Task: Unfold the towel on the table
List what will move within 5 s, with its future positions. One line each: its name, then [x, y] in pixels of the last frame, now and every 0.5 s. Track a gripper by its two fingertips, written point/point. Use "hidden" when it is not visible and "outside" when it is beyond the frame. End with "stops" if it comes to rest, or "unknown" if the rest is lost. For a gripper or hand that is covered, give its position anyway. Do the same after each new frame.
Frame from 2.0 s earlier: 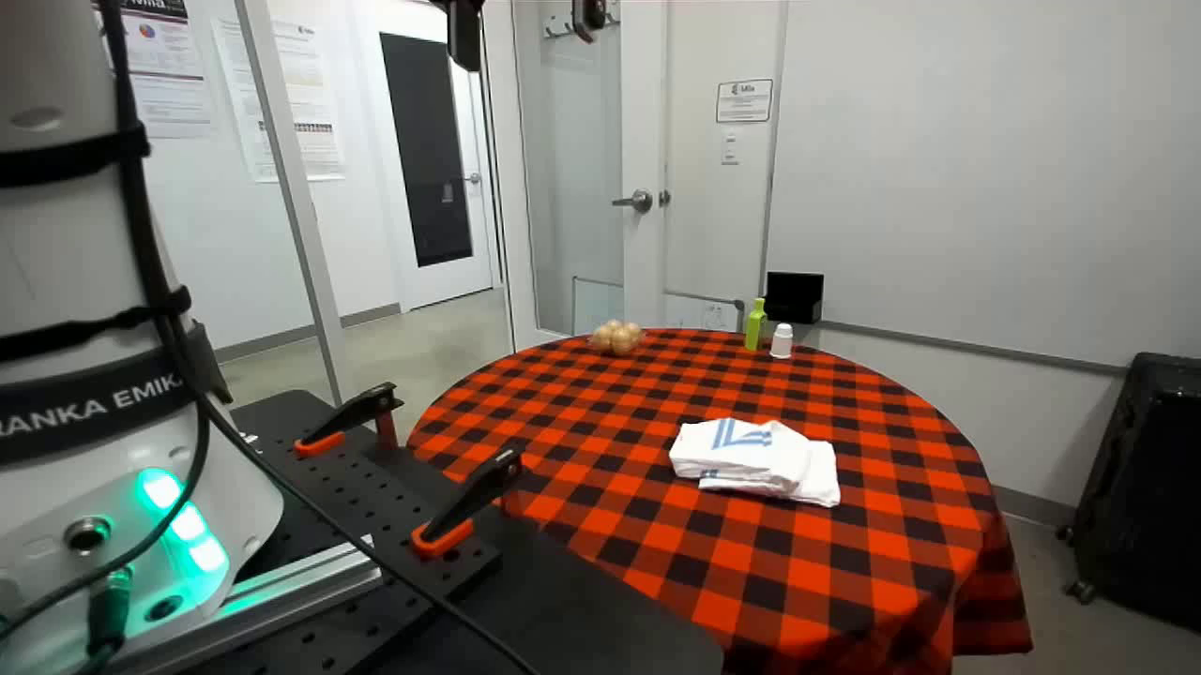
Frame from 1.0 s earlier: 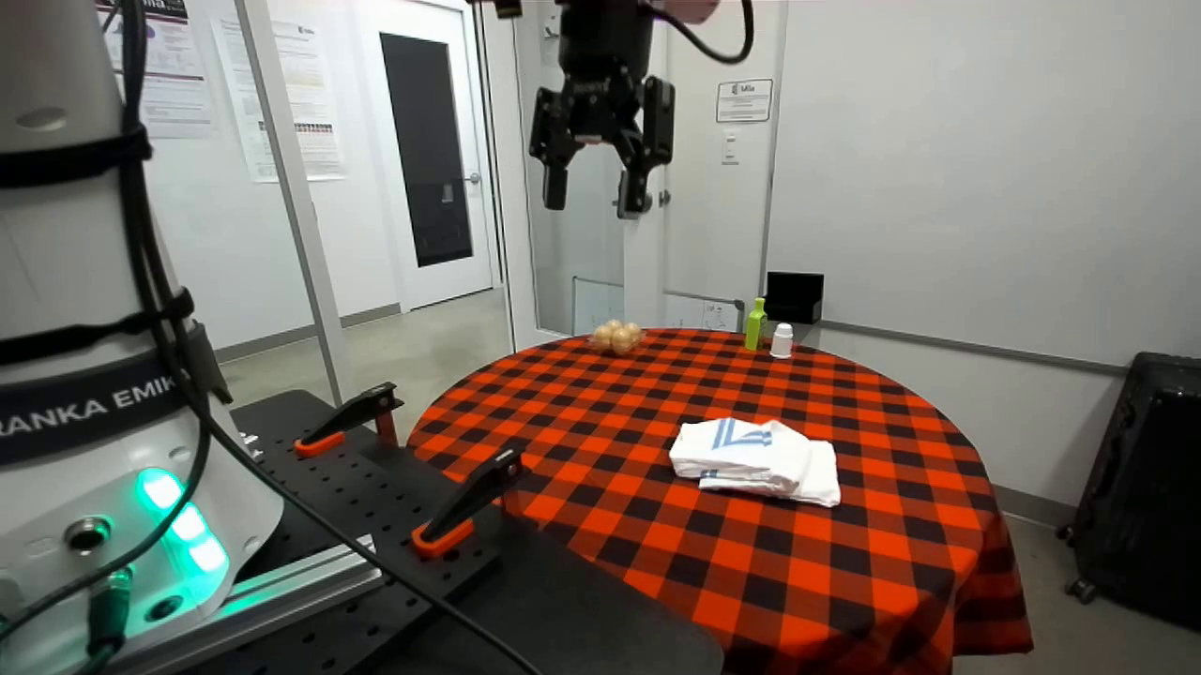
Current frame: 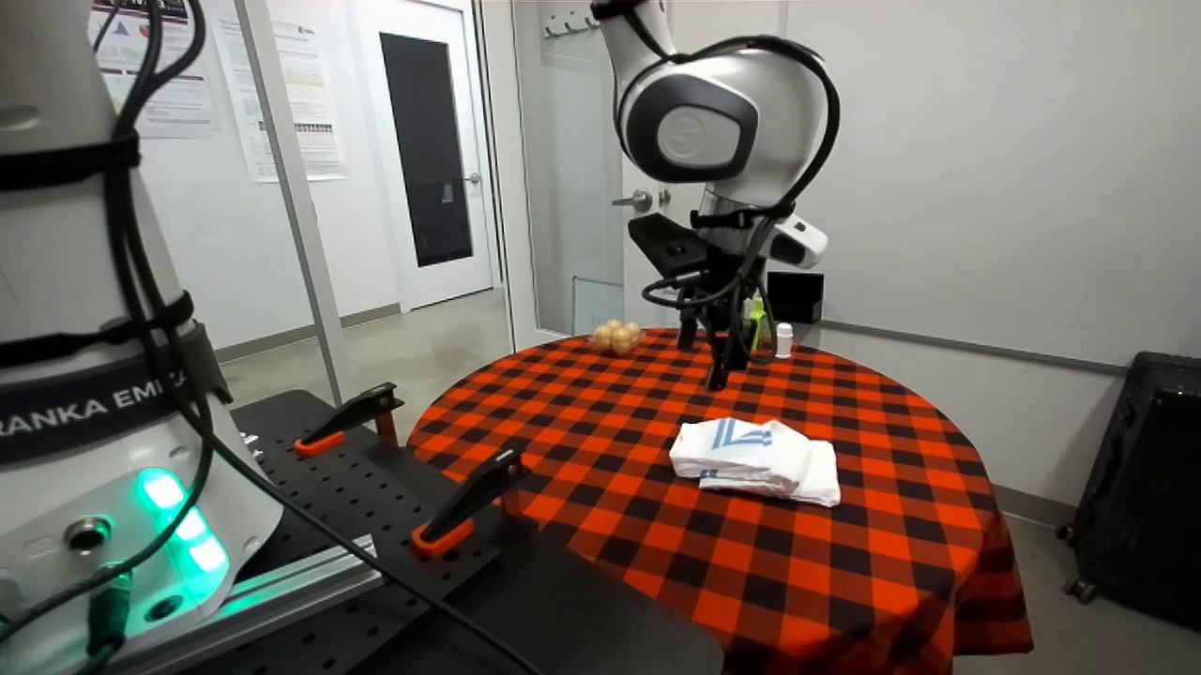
gripper: [713, 390]/[685, 352] [758, 432]/[734, 387] [764, 454]/[744, 406] [763, 465]/[745, 416] [760, 471]/[743, 425] [752, 469]/[742, 440] [749, 457]/[747, 452] [728, 439]/[727, 438] [682, 420]/[680, 415] [672, 431]/[651, 403] [681, 450]/[636, 422]

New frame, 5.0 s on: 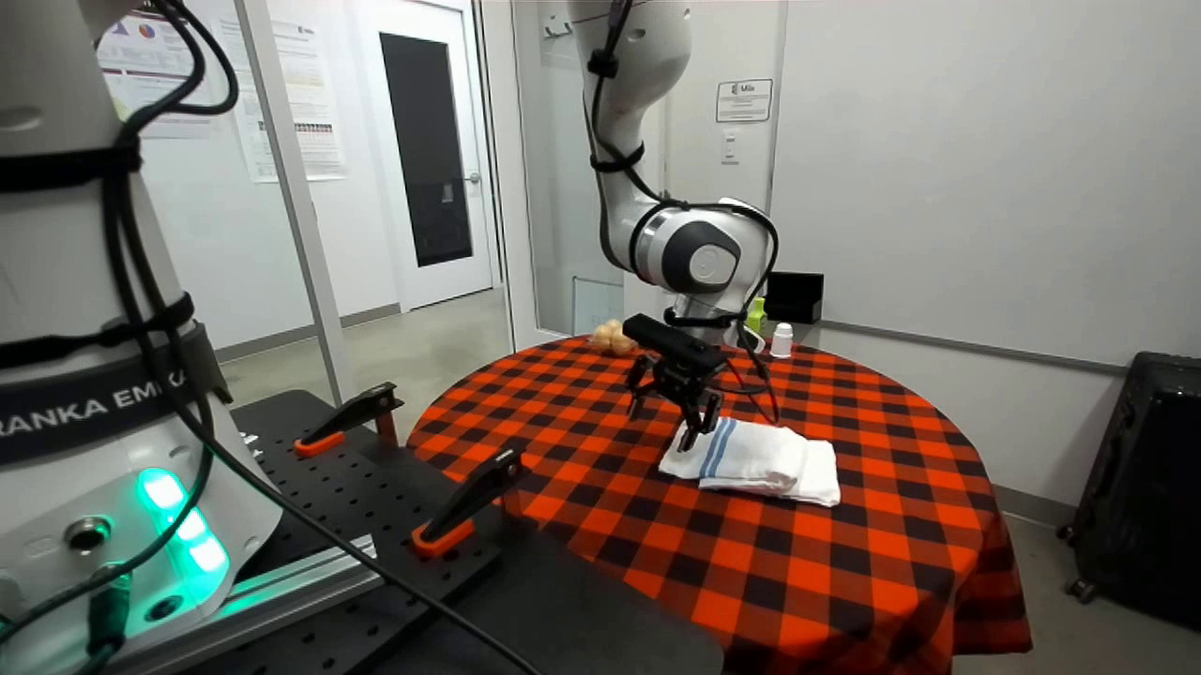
white towel with blue stripes: [749, 459] [749, 459] [749, 459] [749, 459] [749, 459] [749, 459] [749, 459] [749, 459] [750, 457] [750, 439] [749, 411]
gripper: [681, 450]/[636, 422] [699, 440]/[648, 427] [715, 439]/[665, 432] [711, 441]/[663, 438] [704, 447]/[658, 446] [698, 448]/[664, 447] [696, 449]/[668, 449] [683, 452]/[681, 452] [687, 444]/[685, 444] [694, 388]/[692, 387] [687, 330]/[685, 329]

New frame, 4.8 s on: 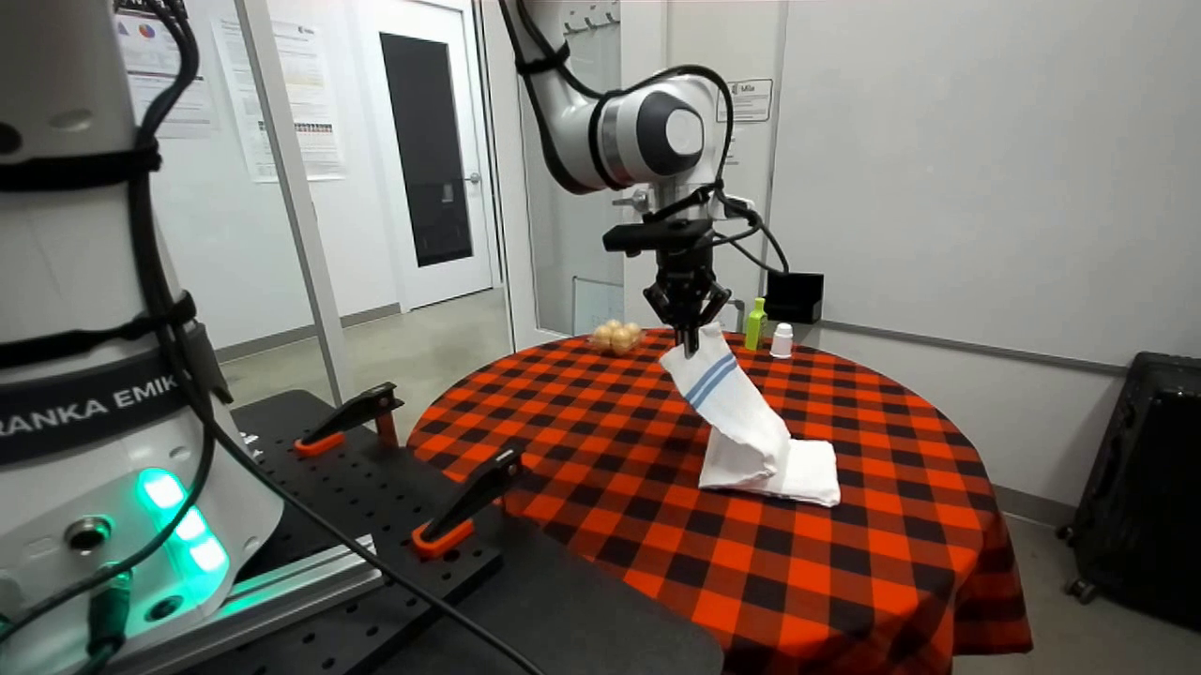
white towel with blue stripes: [747, 427] [752, 387] [758, 347] [762, 309] [764, 277] [772, 246] [850, 228] [821, 224] [838, 210] [794, 214] [701, 233]
gripper: [690, 355]/[687, 355] [693, 278]/[690, 278] [696, 186]/[693, 186] [717, 65]/[714, 66] outside outside outside outside outside outside outside

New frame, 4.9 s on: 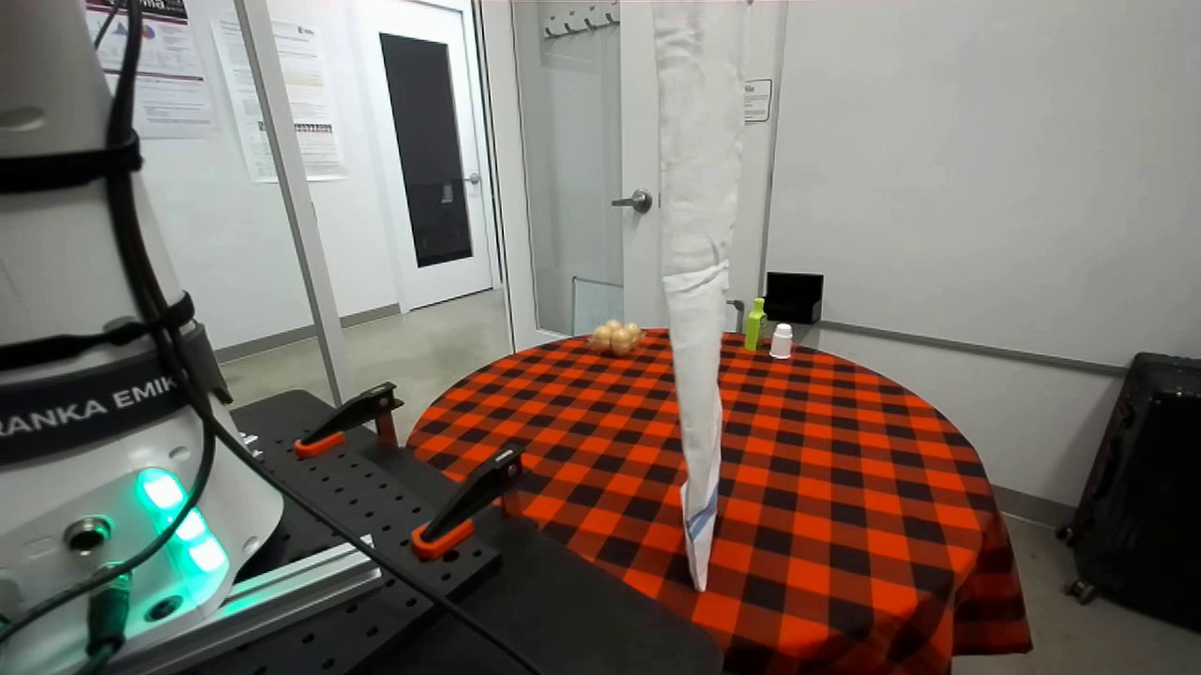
white towel with blue stripes: [698, 234] [718, 226] [738, 218] [760, 211] [800, 224] [806, 242] [785, 258] [741, 270] [636, 306] [591, 355] [586, 383]
gripper: outside outside outside outside outside outside outside outside [591, 40]/[589, 38] [544, 127]/[542, 125] [538, 200]/[536, 198]

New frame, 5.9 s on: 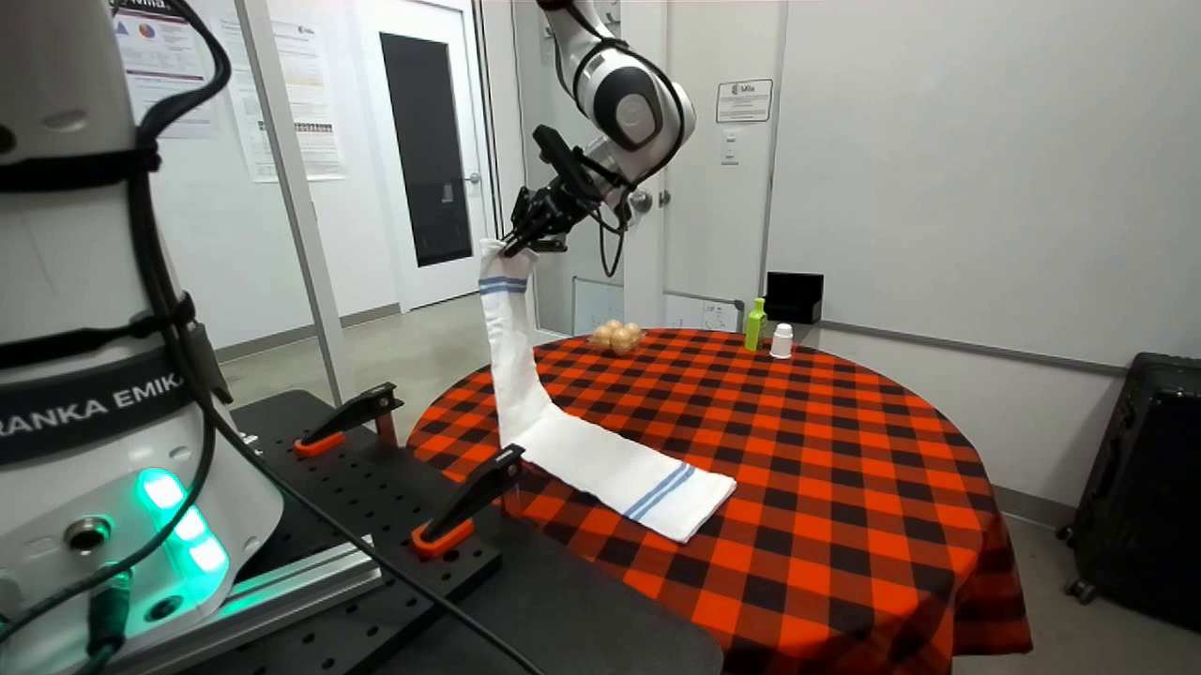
white towel with blue stripes: [576, 429] [576, 440] [576, 450] stops
gripper: [502, 258]/[500, 256] [471, 280]/[470, 278] [455, 295]/[442, 277] [470, 300]/[439, 266] [510, 304]/[473, 277] [561, 308]/[522, 288] [581, 320]/[545, 304] [623, 352]/[576, 341] [699, 380]/[642, 361] [739, 454]/[684, 415] [725, 478]/[680, 431]

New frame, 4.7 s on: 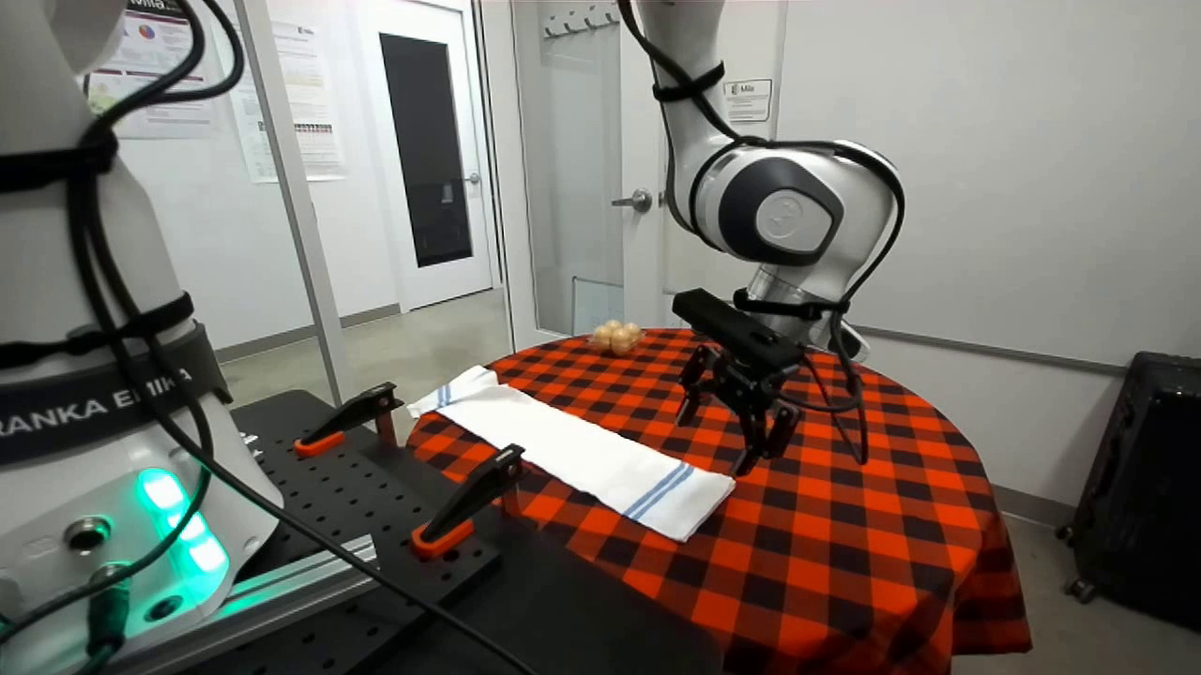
white towel with blue stripes: [578, 456] [578, 456] [578, 456] [578, 456] [576, 454] [574, 452] [624, 461] [691, 472] [728, 490] stops
gripper: [736, 475]/[685, 429] [710, 484]/[668, 437] [715, 506]/[672, 458] [720, 518]/[677, 471] [708, 521]/[678, 489] [696, 507]/[691, 502] [770, 511]/[763, 506] [875, 492]/[866, 488] [933, 493]/[899, 479] [940, 482]/[868, 453] [783, 448]/[737, 414]

